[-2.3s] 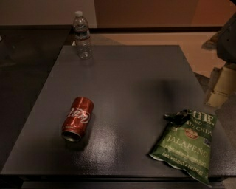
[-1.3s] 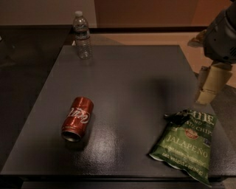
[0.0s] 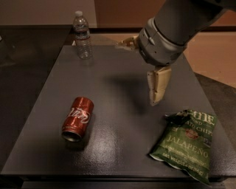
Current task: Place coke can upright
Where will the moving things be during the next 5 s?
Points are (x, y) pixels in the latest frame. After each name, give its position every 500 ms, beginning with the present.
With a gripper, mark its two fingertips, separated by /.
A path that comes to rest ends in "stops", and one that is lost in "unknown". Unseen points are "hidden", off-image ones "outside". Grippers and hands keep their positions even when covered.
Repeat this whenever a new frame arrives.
red coke can: (78, 119) (78, 119) (78, 119) (78, 119) (78, 119) (78, 119) (78, 119) (80, 119) (82, 116) (81, 101) (80, 87)
robot gripper: (117, 46)/(153, 105) (91, 58)/(140, 107) (73, 74)/(132, 112) (61, 91)/(125, 118) (52, 106)/(119, 124) (46, 119)/(115, 128) (51, 122)/(111, 127) (62, 122)/(103, 125) (69, 118)/(98, 123) (70, 99)/(94, 111) (72, 83)/(90, 99)

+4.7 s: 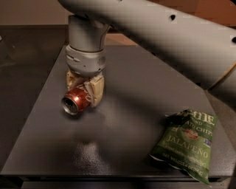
red coke can: (80, 96) (82, 85) (87, 79) (93, 74) (96, 69) (91, 70) (87, 71) (85, 74) (84, 77) (84, 80) (84, 83)
robot gripper: (70, 93)/(93, 107) (74, 81)/(90, 98) (82, 76)/(91, 93) (87, 71)/(91, 88) (88, 66)/(90, 81) (83, 66)/(84, 81) (80, 66)/(80, 82) (78, 68)/(79, 85) (78, 71)/(79, 88) (78, 74)/(79, 91) (79, 76)/(80, 94)

